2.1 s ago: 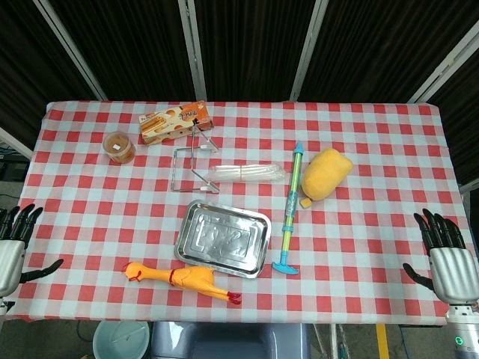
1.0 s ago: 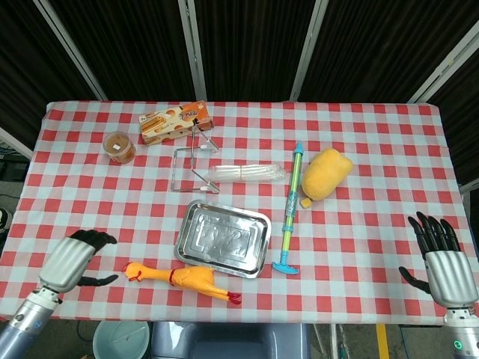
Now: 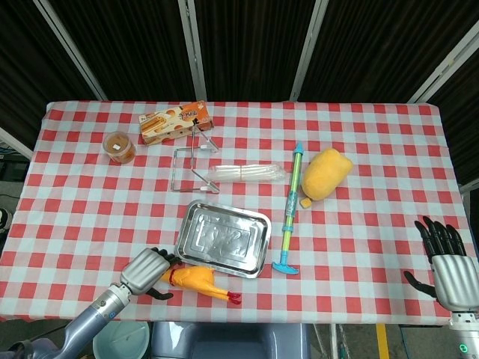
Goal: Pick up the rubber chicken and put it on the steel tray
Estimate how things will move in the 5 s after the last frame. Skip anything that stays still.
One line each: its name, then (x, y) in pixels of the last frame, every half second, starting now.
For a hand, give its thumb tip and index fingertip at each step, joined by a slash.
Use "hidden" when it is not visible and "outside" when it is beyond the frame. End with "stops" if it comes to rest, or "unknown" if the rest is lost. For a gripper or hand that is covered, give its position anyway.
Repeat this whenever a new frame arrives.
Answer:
yellow rubber chicken: (185, 279) (185, 279) (188, 278) (192, 275) (192, 235) (220, 215) (245, 215) (266, 219) (275, 226) stops
left robot hand: (173, 295)/(181, 262) (177, 289)/(183, 265) (182, 284)/(187, 266) (186, 282)/(192, 263) (187, 242)/(192, 221) (216, 222)/(223, 200) (241, 222)/(250, 200) (262, 227)/(272, 205) (273, 236)/(282, 214) (273, 240)/(283, 219) (273, 240)/(283, 219)
right robot hand: (405, 271)/(415, 221) (409, 274)/(420, 223) (406, 278)/(417, 227) (389, 280)/(400, 226) (344, 276)/(347, 212) (317, 260)/(320, 203) (302, 259)/(301, 203) (294, 256)/(293, 200) (293, 248)/(294, 195) (295, 242)/(296, 199) (295, 240)/(296, 213)

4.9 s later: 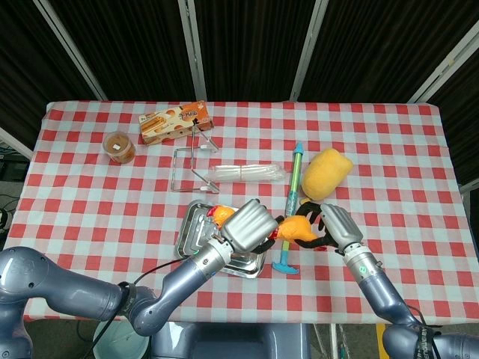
yellow rubber chicken: (273, 226) (271, 225) (272, 227) (274, 225) (279, 227) (276, 226) (273, 228) (270, 233) (251, 239) (232, 243) (225, 242)
left robot hand: (273, 241)/(283, 220) (272, 238)/(281, 218) (272, 236)/(281, 215) (272, 234)/(281, 213) (277, 236)/(286, 216) (276, 239)/(285, 219) (274, 241)/(283, 221) (268, 245)/(276, 224) (247, 248)/(252, 226) (228, 250)/(231, 230) (209, 249)/(218, 210)
right robot hand: (295, 240)/(296, 213) (294, 238)/(295, 212) (296, 247)/(296, 215) (299, 251)/(294, 203) (300, 247)/(293, 205) (302, 240)/(296, 209) (307, 243)/(301, 208) (317, 257)/(311, 200) (353, 244)/(355, 187) (360, 234)/(370, 176) (363, 232)/(376, 175)

